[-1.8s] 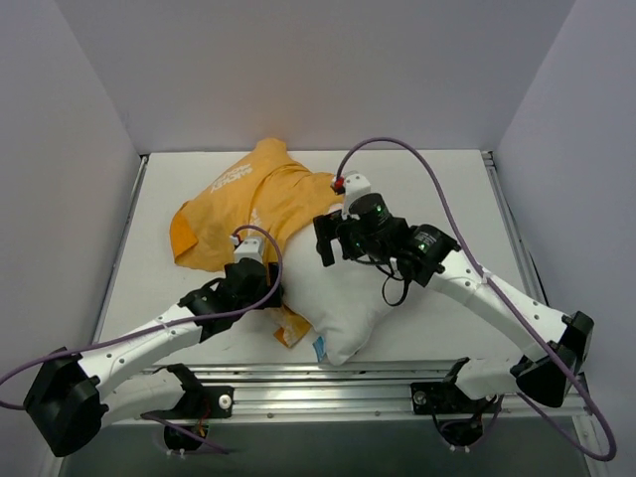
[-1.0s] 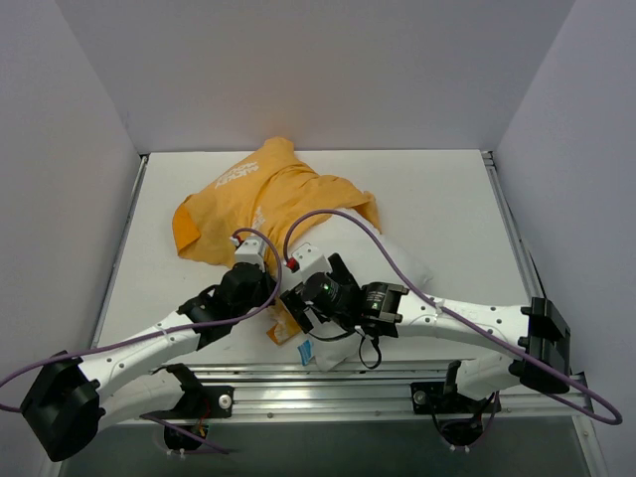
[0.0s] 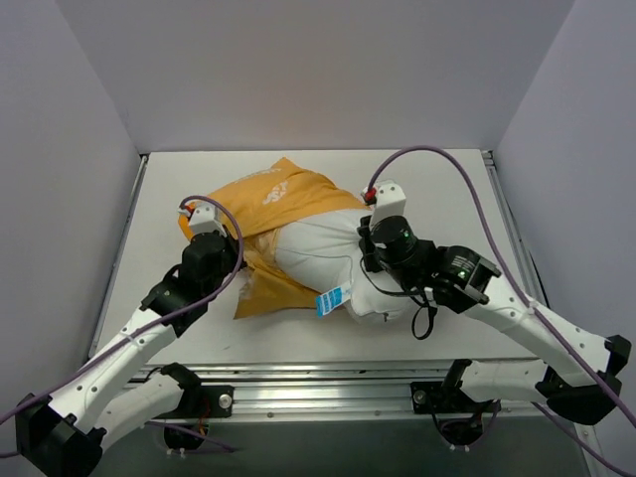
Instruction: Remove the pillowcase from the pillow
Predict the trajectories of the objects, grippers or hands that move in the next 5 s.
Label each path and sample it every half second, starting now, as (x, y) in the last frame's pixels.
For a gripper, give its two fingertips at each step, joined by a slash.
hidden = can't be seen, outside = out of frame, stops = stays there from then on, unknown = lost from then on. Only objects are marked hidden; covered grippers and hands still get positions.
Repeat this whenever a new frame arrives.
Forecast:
white pillow: (317, 244) (344, 265) (337, 286) (316, 306) (316, 306) (316, 306) (309, 304) (324, 303) (329, 277) (301, 228) (303, 228)
orange pillowcase: (273, 233) (285, 239) (287, 233) (280, 232) (278, 234) (278, 235) (274, 236) (258, 252) (249, 254) (221, 262) (223, 257)
robot's left gripper: (238, 243)/(239, 243) (240, 229)/(240, 229) (217, 245)/(234, 237) (235, 213)/(266, 214) (314, 216)/(334, 238) (325, 232)/(325, 232) (312, 215)/(312, 215) (241, 195)/(241, 195) (201, 198)/(201, 198) (191, 200)/(196, 199) (206, 226)/(238, 216)
robot's right gripper: (362, 242)/(366, 241) (389, 248)/(392, 246) (339, 282)/(358, 267) (341, 260)/(376, 247) (354, 265)/(388, 257) (343, 279)/(372, 272) (330, 294)/(332, 293) (354, 280)/(356, 279) (397, 258)/(400, 257) (367, 267)/(390, 257) (313, 263)/(343, 239)

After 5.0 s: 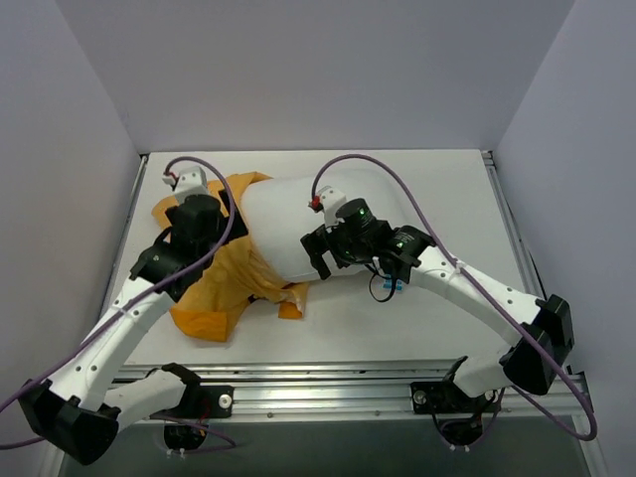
white pillow: (303, 228) (307, 228) (318, 223) (322, 221) (326, 218) (312, 208) (311, 206) (339, 215) (361, 215) (431, 215) (485, 194)
orange pillowcase: (223, 257) (222, 253) (231, 230) (234, 220) (235, 218) (221, 226) (218, 237) (249, 252) (260, 249) (257, 279) (233, 267)
robot's left gripper: (206, 226)/(238, 216) (220, 270)/(251, 260) (231, 241)/(262, 235) (252, 260)/(279, 258) (272, 254)/(275, 254) (269, 257)/(270, 257) (252, 257)/(252, 257) (222, 248)/(222, 248) (213, 241)/(213, 241) (175, 255)/(175, 255) (157, 216)/(157, 216)
robot's right gripper: (313, 263)/(343, 239) (301, 266)/(328, 243) (308, 300)/(337, 277) (311, 272)/(343, 249) (306, 270)/(333, 243) (314, 241)/(317, 239) (316, 229)/(318, 227) (345, 206)/(348, 205) (375, 199)/(378, 198) (456, 173)/(460, 173) (488, 132)/(493, 133)

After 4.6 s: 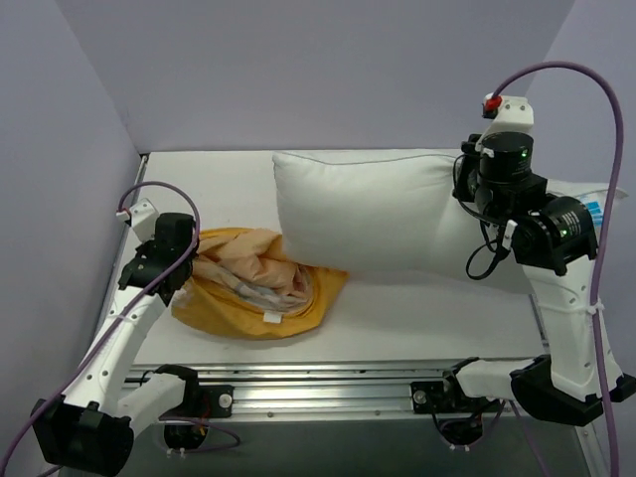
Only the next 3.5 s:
white pillow: (440, 215) (491, 192) (407, 208) (379, 241) (377, 236) stops
orange pillowcase: (256, 283) (229, 264) (226, 258) (245, 274) (245, 283) stops
robot's left gripper: (174, 255)/(174, 255) (155, 213)/(155, 213) (164, 209)/(164, 209) (235, 274)/(236, 273) (227, 299)/(258, 288) (164, 242)/(203, 230) (54, 288)/(97, 267) (61, 302)/(104, 281)
robot's right gripper: (461, 170)/(465, 170) (489, 130)/(493, 130) (417, 187)/(420, 187) (342, 263)/(346, 263) (335, 228)/(365, 227) (450, 177)/(500, 190) (559, 229)/(611, 255) (558, 248)/(608, 269)

